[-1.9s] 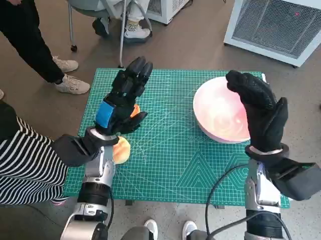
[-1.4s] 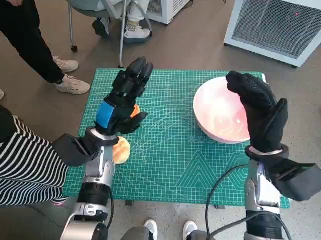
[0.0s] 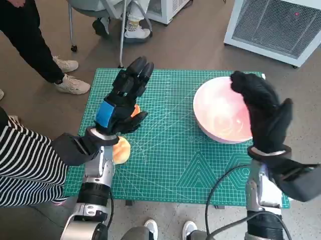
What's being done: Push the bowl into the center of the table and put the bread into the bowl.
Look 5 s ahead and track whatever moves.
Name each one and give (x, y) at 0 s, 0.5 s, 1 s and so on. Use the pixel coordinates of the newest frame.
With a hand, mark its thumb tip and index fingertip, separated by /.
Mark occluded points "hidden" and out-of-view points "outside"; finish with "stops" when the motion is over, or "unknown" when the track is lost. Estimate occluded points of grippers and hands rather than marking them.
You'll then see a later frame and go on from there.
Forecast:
pink bowl: (231, 110) (231, 110) (231, 110) (231, 110) (231, 110) (231, 110) (231, 110) (231, 110) (231, 110) (228, 110) (213, 110)
left robot hand: (146, 113)/(151, 64) (146, 113)/(150, 64) (144, 112)/(148, 64) (143, 112)/(147, 64) (142, 112)/(146, 65) (141, 113)/(146, 66) (140, 114)/(145, 68) (137, 114)/(142, 67) (134, 113)/(138, 66) (131, 113)/(135, 66) (129, 113)/(132, 66)
right robot hand: (289, 100)/(233, 76) (309, 102)/(273, 77) (320, 104)/(301, 79) (320, 106)/(311, 82) (320, 107)/(312, 85) (320, 107)/(307, 87) (320, 108)/(301, 90) (320, 107)/(292, 94) (314, 103)/(282, 96) (300, 98)/(271, 94) (281, 94)/(255, 91)

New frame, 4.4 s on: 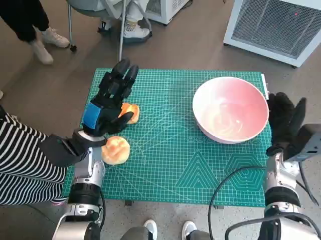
pink bowl: (231, 110) (216, 110) (201, 110) (189, 111) (184, 112) stops
left robot hand: (132, 113)/(135, 67) (130, 113)/(132, 66) (128, 113)/(130, 66) (125, 113)/(126, 65) (125, 113)/(125, 65) (125, 110)/(125, 62) (127, 101)/(129, 49) (129, 97)/(131, 42) (122, 95)/(119, 39) (110, 96)/(111, 45) (108, 104)/(116, 60)
right robot hand: (304, 99)/(275, 95) (285, 94)/(258, 91) (266, 90)/(241, 88) (254, 86)/(230, 84) (253, 81)/(227, 78) (269, 69)/(231, 58) (287, 79)/(234, 54) (292, 87)/(231, 59) (293, 90)/(229, 61) (292, 91)/(229, 63) (293, 92)/(230, 65)

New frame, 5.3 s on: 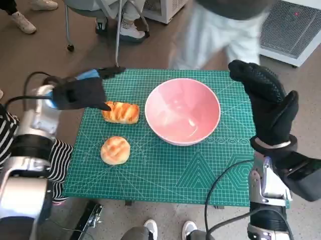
oblong bread loaf: (120, 113) (120, 113) (121, 113) (121, 114) (121, 114) (126, 94) (148, 74) (176, 85) (188, 106) (184, 119) (183, 121)
left robot hand: (110, 109)/(123, 70) (116, 121)/(129, 86) (116, 122)/(129, 93) (116, 124)/(129, 99) (116, 124)/(129, 101) (119, 105)/(133, 79) (138, 86)/(158, 58) (165, 95)/(189, 71) (176, 113)/(200, 93) (174, 121)/(200, 96) (165, 117)/(194, 82)
right robot hand: (294, 92)/(231, 64) (295, 97)/(233, 69) (297, 99)/(235, 70) (300, 101)/(236, 72) (300, 101)/(237, 72) (299, 101)/(236, 72) (299, 102)/(236, 72) (298, 105)/(236, 75) (297, 107)/(237, 77) (300, 109)/(239, 77) (300, 111)/(239, 78)

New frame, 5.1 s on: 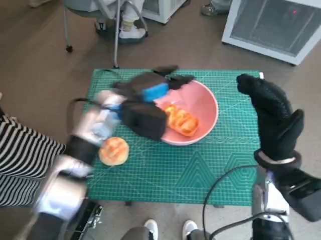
round bread bun: (116, 150) (116, 150) (116, 150) (116, 150) (116, 150) (116, 150) (119, 143) (118, 140) (117, 129) (147, 97) (173, 94)
left robot hand: (163, 116)/(193, 78) (122, 122)/(146, 76) (109, 142)/(134, 97) (95, 163)/(123, 119) (103, 165)/(126, 132) (110, 164)/(131, 135) (112, 154)/(134, 128) (110, 149)/(131, 130) (107, 140)/(129, 118) (134, 112)/(161, 81) (162, 107)/(188, 80)
right robot hand: (300, 111)/(239, 78) (298, 112)/(236, 79) (294, 110)/(233, 79) (289, 107)/(230, 79) (293, 107)/(232, 79) (293, 109)/(233, 80) (295, 107)/(234, 78) (294, 109)/(234, 80) (294, 107)/(234, 79) (294, 108)/(234, 80) (295, 111)/(236, 83)

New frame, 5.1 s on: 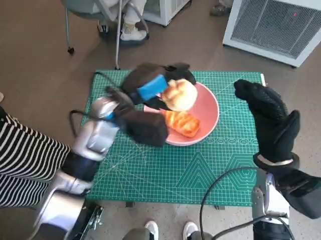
round bread bun: (179, 94) (178, 117) (175, 127) stops
left robot hand: (168, 107)/(194, 81) (170, 123)/(195, 91) (170, 128)/(193, 84) (173, 108)/(181, 52) (167, 95)/(169, 41) (153, 96)/(162, 54) (145, 97)/(154, 56) (140, 102)/(150, 56) (139, 106)/(147, 56) (137, 106)/(145, 57) (137, 105)/(145, 56)
right robot hand: (296, 112)/(237, 83) (305, 113)/(242, 81) (310, 112)/(246, 79) (315, 104)/(250, 72) (312, 94)/(250, 65) (305, 86)/(248, 61) (302, 82)/(245, 58) (304, 81)/(244, 57) (299, 81)/(241, 58) (295, 81)/(237, 59) (293, 80)/(236, 59)

